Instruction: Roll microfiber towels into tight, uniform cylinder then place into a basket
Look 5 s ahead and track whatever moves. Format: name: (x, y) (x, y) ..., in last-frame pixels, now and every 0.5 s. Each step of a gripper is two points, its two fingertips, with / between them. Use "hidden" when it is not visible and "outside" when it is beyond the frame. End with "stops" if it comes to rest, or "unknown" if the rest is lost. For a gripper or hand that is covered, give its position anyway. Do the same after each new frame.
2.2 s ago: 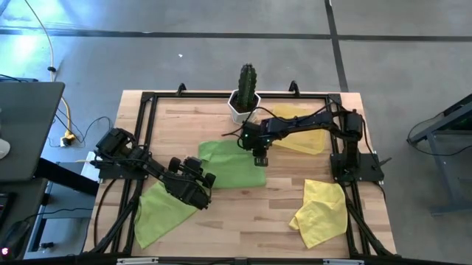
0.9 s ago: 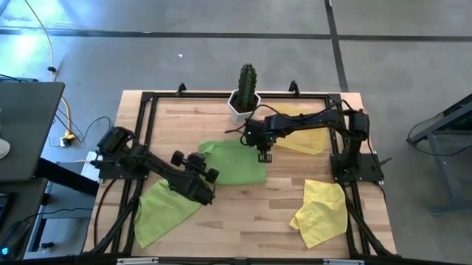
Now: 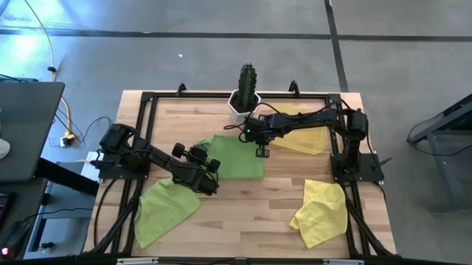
darker green microfiber towel: (230, 158) (230, 157) (230, 156) (231, 156) (231, 156) (231, 156) (232, 157) (232, 158) (235, 170) (234, 173) (235, 176)
robot's left gripper: (202, 144)/(202, 144) (203, 144)/(203, 144) (204, 140)/(204, 140) (204, 141)/(204, 141) (204, 140)/(204, 140) (199, 140)/(204, 144) (205, 151)/(208, 156) (207, 169)/(209, 174) (230, 202)/(230, 208) (217, 173)/(217, 178) (212, 181)/(213, 186)
robot's right gripper: (258, 139)/(258, 139) (257, 140)/(258, 137) (256, 148)/(257, 143) (257, 152)/(258, 147) (259, 152)/(260, 148) (259, 152)/(260, 148) (257, 151)/(258, 146) (257, 169)/(258, 164) (254, 155)/(255, 150) (259, 175)/(261, 170) (260, 165)/(263, 160)

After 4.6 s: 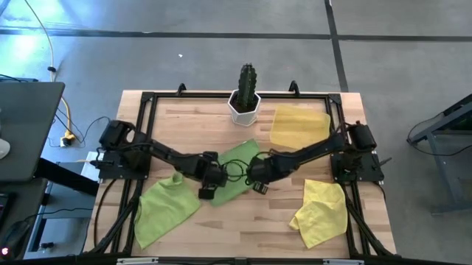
darker green microfiber towel: (234, 173) (235, 177) (235, 179) (235, 180) (236, 182) (237, 184) stops
robot's left gripper: (215, 173)/(215, 178) (216, 186)/(218, 192) (230, 196)/(230, 201) (217, 190)/(216, 195) (224, 205)/(224, 210) (221, 211)/(219, 217) (218, 210)/(215, 215) (218, 212)/(214, 217) (222, 216)/(217, 221) (220, 218)/(217, 222) (219, 219)/(218, 220)
robot's right gripper: (259, 173)/(262, 168) (257, 161)/(260, 157) (249, 153)/(251, 148) (250, 176)/(252, 171) (252, 165)/(254, 160) (259, 183)/(259, 178) (264, 205)/(261, 196) (263, 208)/(259, 199) (263, 212)/(258, 204) (263, 217)/(258, 209) (260, 216)/(258, 211)

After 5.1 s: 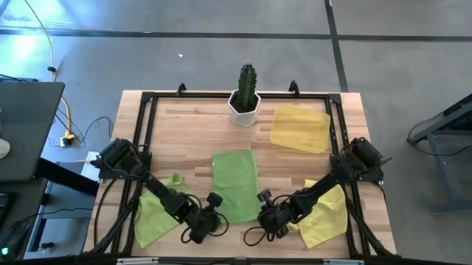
robot's left gripper: (219, 218)/(219, 219) (221, 217)/(221, 217) (222, 218)/(222, 218) (217, 210)/(217, 210) (219, 211)/(219, 211) (219, 212)/(219, 212) (219, 211)/(219, 211) (219, 212)/(219, 212) (220, 217)/(220, 217) (216, 208)/(216, 208) (214, 203)/(214, 203)
robot's right gripper: (260, 215)/(258, 212) (261, 212)/(261, 212) (259, 214)/(259, 214) (259, 214)/(259, 214) (261, 214)/(260, 213) (263, 219)/(259, 212) (258, 222)/(254, 216) (256, 219)/(256, 218) (256, 216)/(256, 216) (254, 209)/(254, 209) (252, 202)/(252, 202)

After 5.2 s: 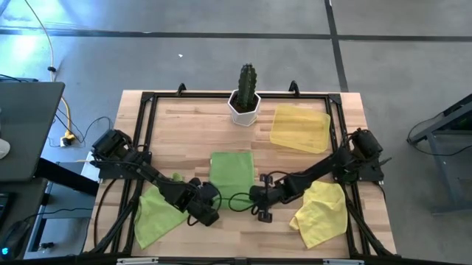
robot's left gripper: (213, 202)/(213, 202) (213, 200)/(213, 200) (212, 199)/(212, 199) (212, 195)/(213, 199) (214, 204)/(213, 212) (213, 201)/(212, 209) (210, 200)/(210, 208) (211, 200)/(211, 202) (211, 201)/(211, 202) (210, 204)/(210, 205) (210, 211)/(210, 212)
robot's right gripper: (253, 202)/(253, 200) (246, 209)/(245, 205) stops

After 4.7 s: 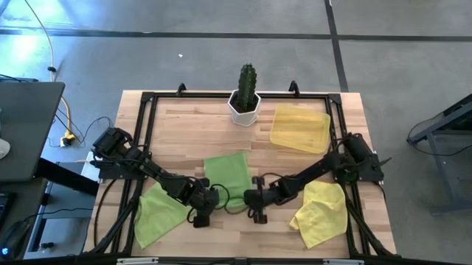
darker green microfiber towel: (228, 182) (225, 186) (223, 180) (224, 183) (221, 173) (225, 187) (225, 185) (224, 182) stops
robot's left gripper: (210, 208)/(210, 209) (210, 212)/(210, 213) (210, 207)/(210, 208) (210, 209)/(211, 209) (207, 198)/(207, 198) (217, 212)/(217, 212) (207, 202)/(207, 202) (208, 200)/(208, 201) (209, 199)/(209, 200) (209, 199)/(209, 200) (212, 201)/(213, 202)
robot's right gripper: (249, 204)/(249, 204) (247, 207)/(247, 207) (245, 197)/(245, 197) (246, 203)/(246, 203) (241, 188)/(241, 188) (249, 202)/(249, 202) (243, 193)/(243, 193) (244, 187)/(245, 182) (241, 193)/(239, 186) (244, 199)/(241, 190) (245, 199)/(243, 190)

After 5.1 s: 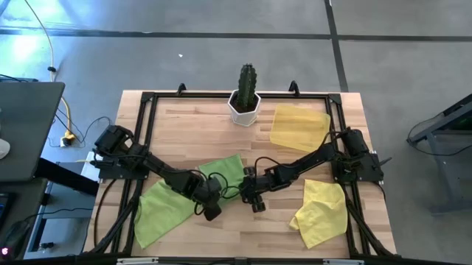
darker green microfiber towel: (225, 179) (225, 178) (225, 178) (225, 178) (224, 178) (224, 185) (225, 189) stops
robot's left gripper: (212, 201)/(213, 204) (208, 193)/(209, 199) (215, 197)/(215, 204) (211, 195)/(210, 201) (209, 196)/(210, 201) (210, 210)/(210, 210) (210, 213)/(210, 214) (211, 215)/(211, 215) (209, 218)/(209, 219) (212, 206)/(212, 207) (211, 203)/(212, 204)
robot's right gripper: (246, 199)/(244, 190) (245, 200)/(244, 191) (244, 200)/(243, 191) (244, 201)/(243, 191) (244, 201)/(243, 191) (245, 201)/(244, 194) (249, 210)/(246, 202) (248, 205)/(248, 204) (247, 207)/(247, 207) (249, 204)/(249, 204) (249, 204)/(248, 200)

